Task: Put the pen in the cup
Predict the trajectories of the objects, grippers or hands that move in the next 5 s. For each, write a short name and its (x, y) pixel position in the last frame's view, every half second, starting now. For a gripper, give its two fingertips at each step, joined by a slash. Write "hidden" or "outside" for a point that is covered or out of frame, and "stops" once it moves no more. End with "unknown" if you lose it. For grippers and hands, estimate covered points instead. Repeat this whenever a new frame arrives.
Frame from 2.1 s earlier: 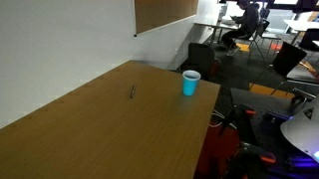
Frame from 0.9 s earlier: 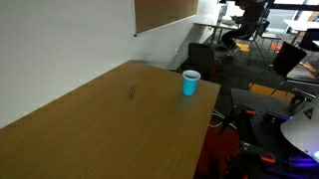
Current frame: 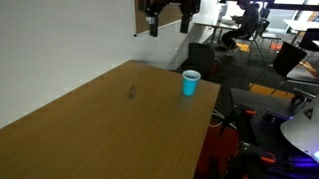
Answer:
gripper: (181, 33)/(153, 36) (170, 40)/(141, 38) (168, 44)/(140, 41) (160, 46)/(135, 42) (140, 56)/(120, 51) (135, 64)/(117, 60) (142, 63)/(124, 60) (142, 67)/(126, 65) (141, 75)/(125, 73) (142, 79)/(127, 77) (142, 80)/(127, 79)

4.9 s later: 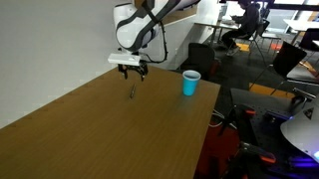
dark pen: (133, 91) (133, 91) (133, 91) (133, 91) (133, 91) (132, 91) (133, 88) (135, 83) (142, 75) (149, 67) (157, 59)
gripper: (142, 80)/(127, 78) (140, 84)/(126, 82) (139, 86)/(125, 84) (139, 89)/(126, 87) (135, 89)/(130, 89) (134, 89)/(132, 89) (135, 89)/(133, 89) (137, 82)/(135, 82) (139, 80)/(137, 79) (146, 69)/(145, 69) (158, 59)/(157, 58)

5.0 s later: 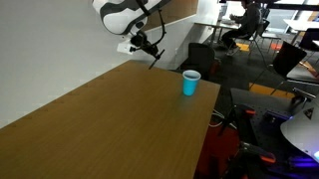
dark pen: (157, 59) (164, 53) (166, 54) (170, 54) (176, 54) (182, 54) (190, 57) (197, 61) (201, 62) (200, 64) (200, 67)
gripper: (158, 59)/(157, 58) (167, 51)/(166, 51) (167, 52)/(166, 52) (170, 54)/(169, 54) (176, 57)/(175, 57) (185, 53)/(184, 53) (191, 56)/(190, 55) (199, 62)/(198, 61) (203, 61)/(202, 61) (202, 63)/(201, 62) (202, 65)/(201, 64)

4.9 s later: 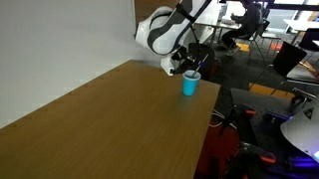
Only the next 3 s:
dark pen: (200, 66) (198, 72) (196, 76) hidden hidden hidden hidden
gripper: (202, 64)/(201, 64) (203, 66)/(201, 66) (202, 68)/(197, 65) (201, 67)/(193, 62) (198, 60)/(190, 54) (198, 49)/(190, 43) (199, 44)/(191, 37)

